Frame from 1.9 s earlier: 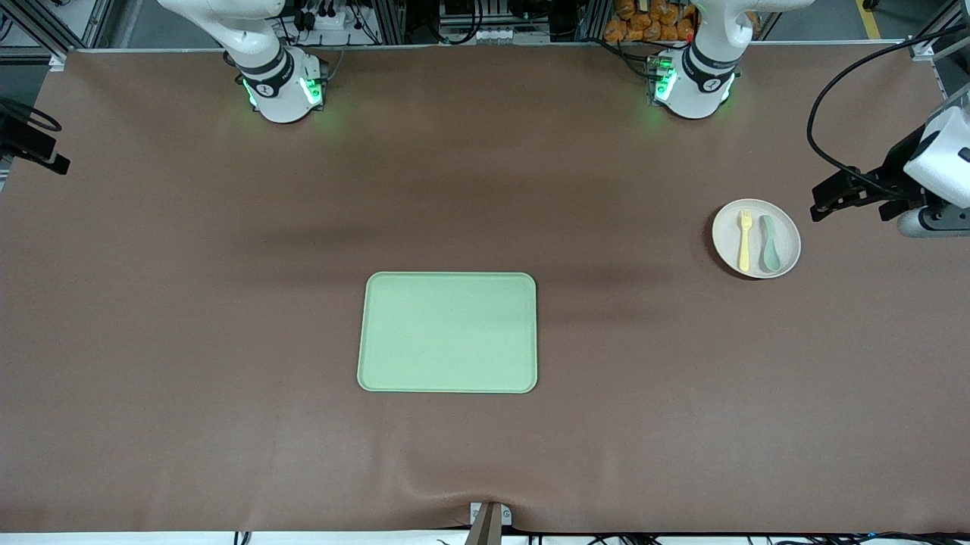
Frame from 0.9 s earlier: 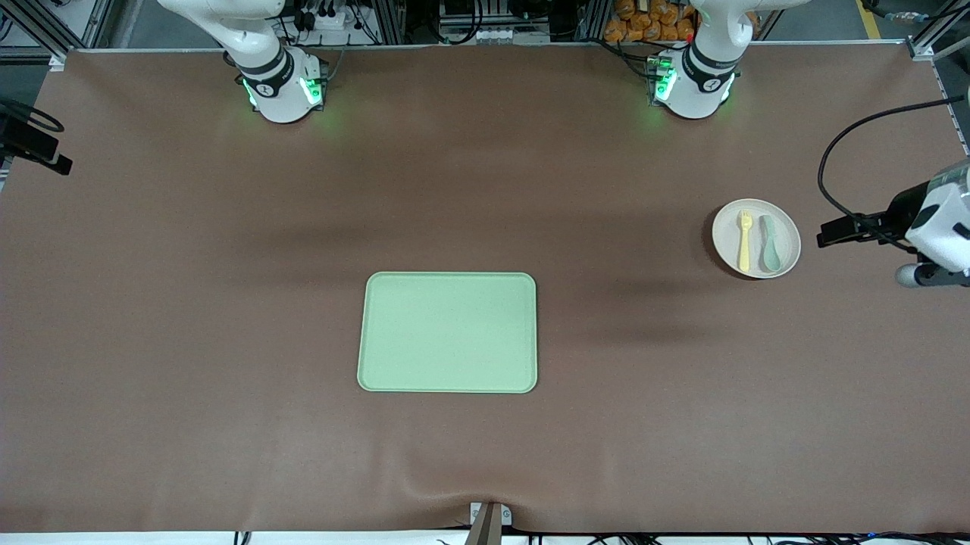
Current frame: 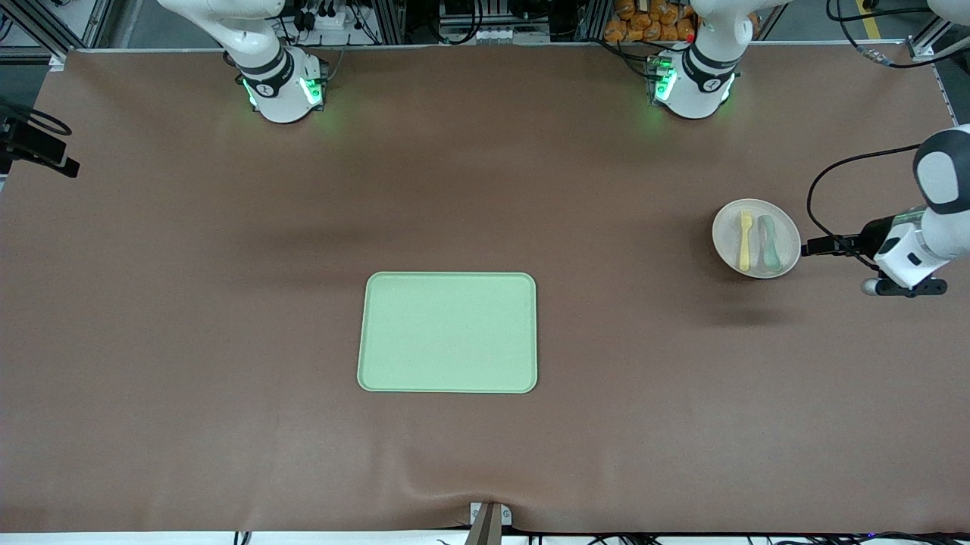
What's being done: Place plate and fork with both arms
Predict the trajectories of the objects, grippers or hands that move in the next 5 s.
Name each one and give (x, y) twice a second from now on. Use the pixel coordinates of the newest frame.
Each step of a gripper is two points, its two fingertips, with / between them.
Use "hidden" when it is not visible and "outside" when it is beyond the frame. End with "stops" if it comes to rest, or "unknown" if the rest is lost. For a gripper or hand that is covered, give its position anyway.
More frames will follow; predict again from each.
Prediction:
round beige plate: (756, 238) (756, 238) (756, 238) (756, 238) (756, 238) (755, 240) (748, 249) (726, 271) (673, 300) (602, 328) (531, 333)
yellow fork: (744, 241) (744, 241) (744, 241) (744, 241) (744, 241) (744, 242) (738, 250) (717, 271) (664, 301) (594, 331) (525, 335)
pale green spoon: (770, 244) (770, 244) (770, 244) (770, 244) (770, 244) (770, 245) (764, 253) (743, 275) (691, 304) (623, 330) (552, 335)
robot's left gripper: (804, 252)/(845, 251) (787, 243)/(823, 241) (800, 241)/(829, 239) (798, 237)/(817, 236) (790, 238)/(804, 237) (794, 238)/(797, 238) (791, 243)/(792, 243) (773, 268)/(775, 268) (724, 295)/(726, 295) (645, 314)/(647, 314) (568, 317)/(569, 317)
robot's right gripper: (12, 168)/(75, 171) (15, 169)/(78, 172) (21, 171)/(84, 174) (30, 175)/(92, 177) (47, 184)/(107, 185) (55, 190)/(115, 190) (56, 190)/(116, 191) (54, 193)/(114, 193) (50, 196)/(111, 196) stops

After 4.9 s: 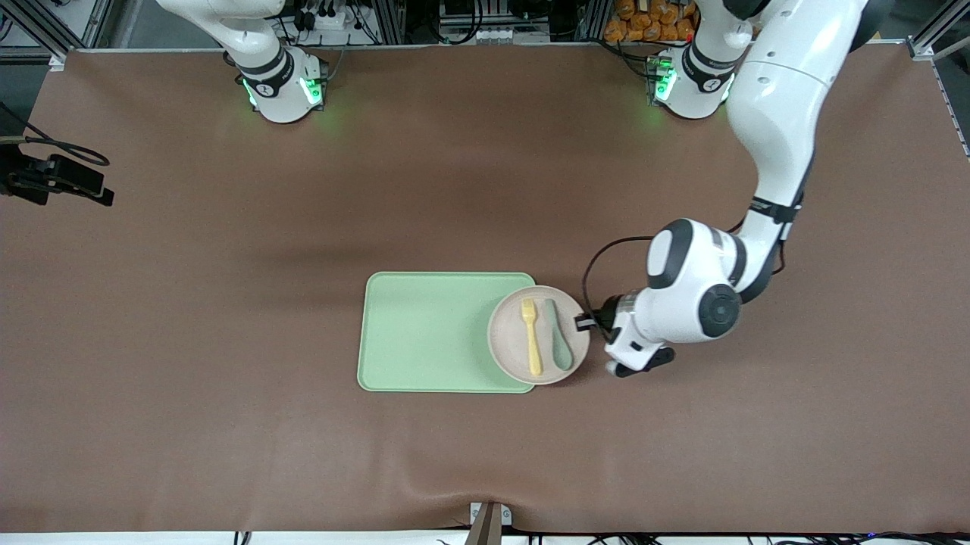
round beige plate: (538, 335) (493, 326) (473, 319) (466, 326) stops
yellow fork: (532, 336) (487, 328) (467, 321) (461, 328) stops
pale green spoon: (559, 336) (511, 329) (491, 324) (484, 330) stops
robot's left gripper: (578, 318)/(580, 318) (533, 315)/(534, 314) (515, 313)/(517, 313) (508, 318)/(510, 318) (500, 320)/(507, 319) (487, 325)/(522, 320) (536, 332)/(580, 324) (615, 347)/(660, 338) (694, 359)/(743, 354) (768, 332)/(821, 333) (808, 250)/(869, 251)
robot's right gripper: (49, 199)/(110, 200) (51, 200)/(112, 201) (76, 210)/(136, 208) (155, 234)/(208, 226) (255, 275)/(302, 262) (309, 300)/(353, 285) (361, 311)/(405, 302) (411, 305)/(451, 303) (432, 312)/(460, 309) (438, 319)/(466, 318) (441, 318)/(469, 317)

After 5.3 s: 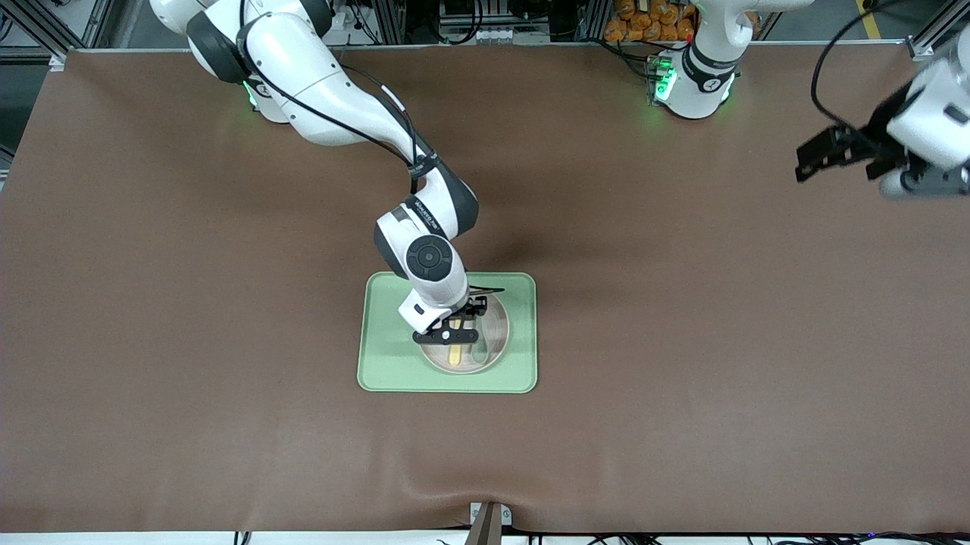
yellow fork: (458, 329) (458, 329) (434, 334) (404, 339) (385, 338) stops
robot's left gripper: (800, 178)/(865, 175) (809, 146)/(875, 142) (814, 184)/(878, 181) (816, 187)/(881, 183) (821, 189)/(886, 186) (826, 191)/(891, 189) (825, 192)/(890, 191) (822, 194)/(887, 192) (821, 196)/(885, 195) stops
robot's right gripper: (443, 316)/(470, 316) (451, 318)/(460, 318) (447, 321)/(457, 321) (394, 334)/(397, 334) (385, 333)/(388, 333) (389, 332)/(392, 333) (367, 330)/(398, 335) (245, 329)/(291, 333) (94, 273)/(150, 271) (39, 212)/(102, 212) (40, 201)/(102, 201)

